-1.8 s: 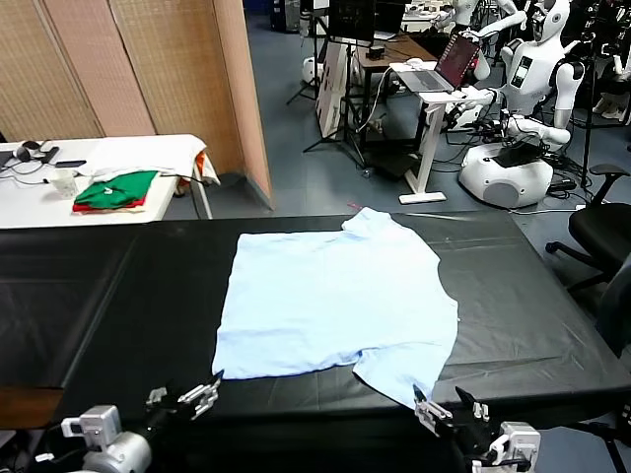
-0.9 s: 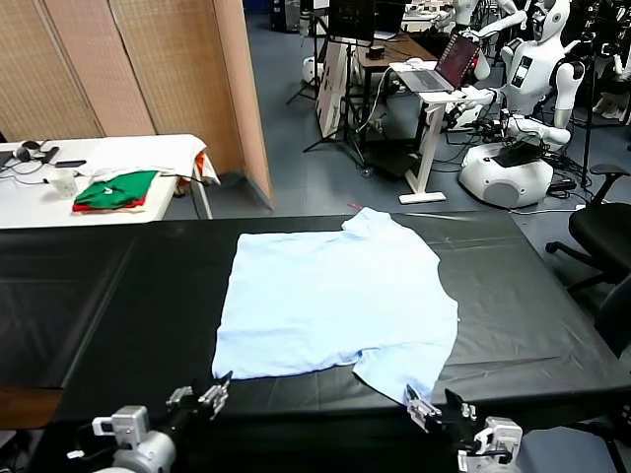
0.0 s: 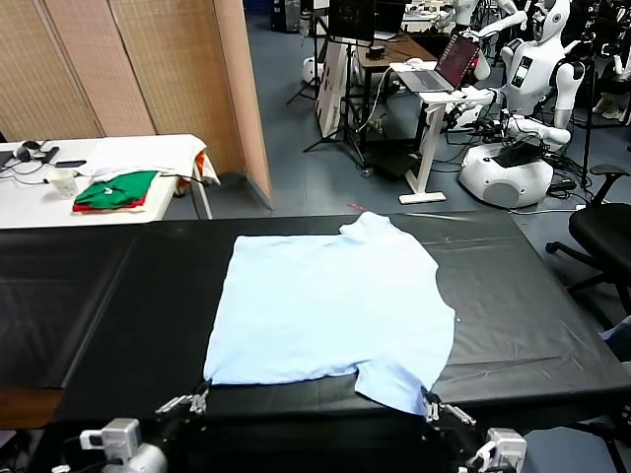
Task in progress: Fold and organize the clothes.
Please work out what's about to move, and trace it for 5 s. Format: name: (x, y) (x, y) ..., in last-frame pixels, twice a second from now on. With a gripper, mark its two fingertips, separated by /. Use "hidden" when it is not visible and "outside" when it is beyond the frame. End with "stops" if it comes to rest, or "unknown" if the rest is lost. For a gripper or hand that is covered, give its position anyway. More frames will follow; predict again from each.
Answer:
light blue T-shirt: (336, 307) (327, 317) (325, 300) (325, 291) (324, 291) (324, 291) (324, 291) (321, 294) (312, 306) (304, 316) (299, 321)
robot's left gripper: (215, 377)/(219, 377) (190, 383)/(194, 383) (202, 339)/(206, 338) (201, 315)/(205, 315) (208, 313)/(212, 313) (198, 317)/(225, 317) (196, 337)/(234, 337) (211, 341)/(216, 341) (188, 349)/(192, 349) (177, 381)/(181, 382) (133, 365)/(179, 367)
robot's right gripper: (427, 385)/(423, 385) (425, 392)/(421, 392) (430, 329)/(426, 329) (422, 291)/(419, 291) (413, 294)/(410, 295) (444, 318)/(407, 324) (452, 337)/(419, 341) (437, 337)/(432, 337) (432, 351)/(429, 352) (429, 354)/(422, 356) (446, 327)/(406, 336)

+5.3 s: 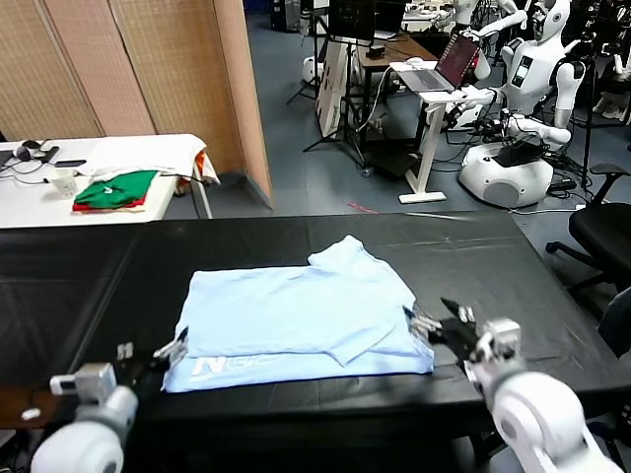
light blue T-shirt: (299, 321) (299, 321) (299, 321) (299, 321) (299, 321) (299, 321) (300, 320) (300, 321) (299, 329) (299, 341) (298, 343)
robot's left gripper: (145, 334)/(188, 332) (163, 285)/(199, 282) (174, 278)/(208, 276) (183, 277)/(214, 274) (186, 277)/(216, 274) (200, 277)/(205, 276) (196, 271)/(199, 271) (190, 277)/(193, 278) (186, 302)/(189, 302) (183, 327)/(186, 328) (185, 335)/(188, 335)
robot's right gripper: (439, 286)/(401, 292) (408, 246)/(376, 254) (391, 242)/(362, 250) (384, 247)/(355, 254) (381, 245)/(355, 251) (370, 243)/(367, 244) (375, 234)/(372, 234) (392, 241)/(389, 242) (400, 280)/(396, 281) (405, 311)/(402, 312) (403, 326)/(400, 327)

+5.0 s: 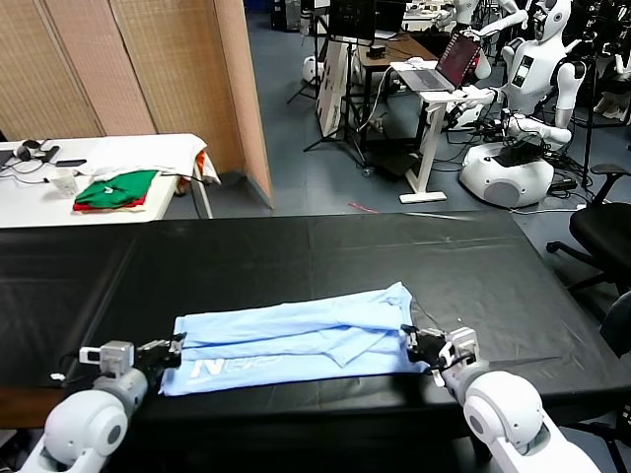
robot's left gripper: (184, 335)/(188, 335) (181, 337)/(185, 337) (167, 339)/(187, 340) (156, 324)/(195, 321) (164, 329)/(201, 327) (176, 328)/(195, 327) (188, 312)/(191, 312) (154, 305)/(193, 304) (147, 333)/(186, 326) (158, 343)/(195, 335) (170, 346)/(195, 340)
robot's right gripper: (403, 325)/(400, 327) (402, 328)/(399, 329) (415, 318)/(386, 326) (434, 287)/(398, 291) (422, 286)/(390, 289) (404, 288)/(399, 289) (410, 290)/(405, 290) (432, 288)/(396, 291) (439, 291)/(402, 294) stops

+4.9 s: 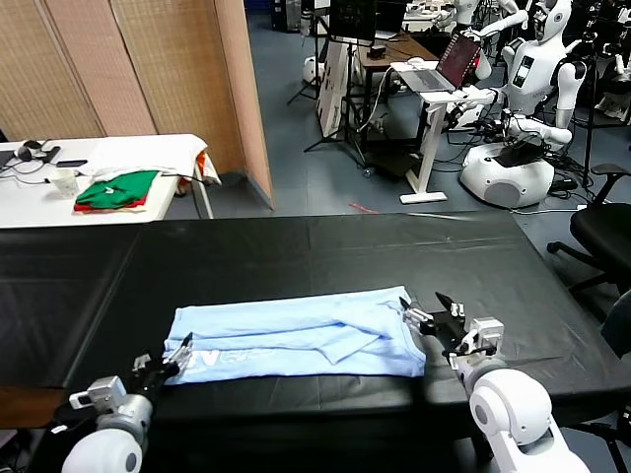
light blue T-shirt: (293, 337) (292, 337) (268, 338) (223, 337) (252, 335) (269, 335) (276, 335) (275, 336) (275, 336) (275, 336) (289, 335)
robot's left gripper: (167, 345)/(196, 338) (181, 343)/(186, 342) (125, 328)/(131, 328) (141, 315)/(146, 315) (229, 312)/(233, 311) (289, 310)/(293, 310) (303, 314)/(307, 314) (299, 309)/(332, 302) (211, 296)/(249, 295) (190, 307)/(229, 303) (206, 323)/(241, 314)
robot's right gripper: (437, 293)/(400, 296) (435, 292)/(398, 296) (446, 293)/(408, 295) (448, 298)/(409, 299) (457, 309)/(418, 309) (454, 314)/(415, 315) (451, 315)/(412, 316) (423, 311)/(386, 317) (368, 299)/(334, 311) (365, 307)/(333, 325) (386, 290)/(349, 299)

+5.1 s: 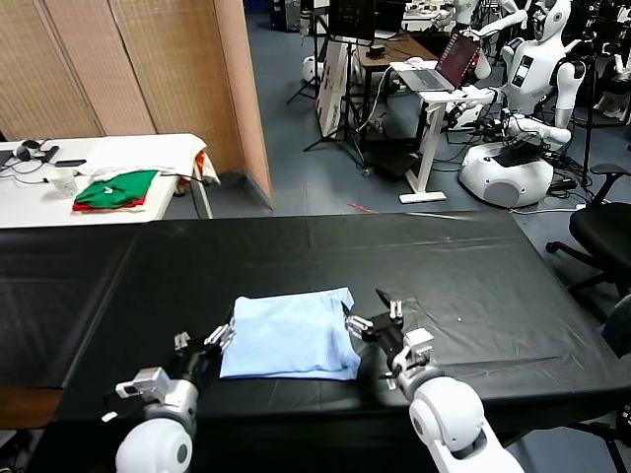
light blue T-shirt: (291, 335) (291, 335) (289, 335) (265, 333) (162, 321) (148, 321) (212, 330) (229, 333) (243, 332) (262, 331) (279, 330)
robot's left gripper: (210, 324)/(244, 315) (222, 330)/(252, 319) (237, 324)/(241, 322) (154, 308)/(159, 308) (106, 277)/(112, 278) (247, 305)/(252, 305) (237, 293)/(278, 294) (211, 296)/(254, 298) (202, 295)/(246, 298) (191, 302)/(233, 302) (172, 320)/(216, 321)
robot's right gripper: (389, 291)/(352, 300) (395, 293)/(357, 301) (393, 293)/(356, 301) (406, 299)/(368, 305) (405, 306)/(368, 312) (399, 312)/(362, 318) (350, 328)/(316, 331) (309, 345)/(277, 346) (305, 339)/(302, 339) (356, 319)/(343, 320) (406, 318)/(369, 324)

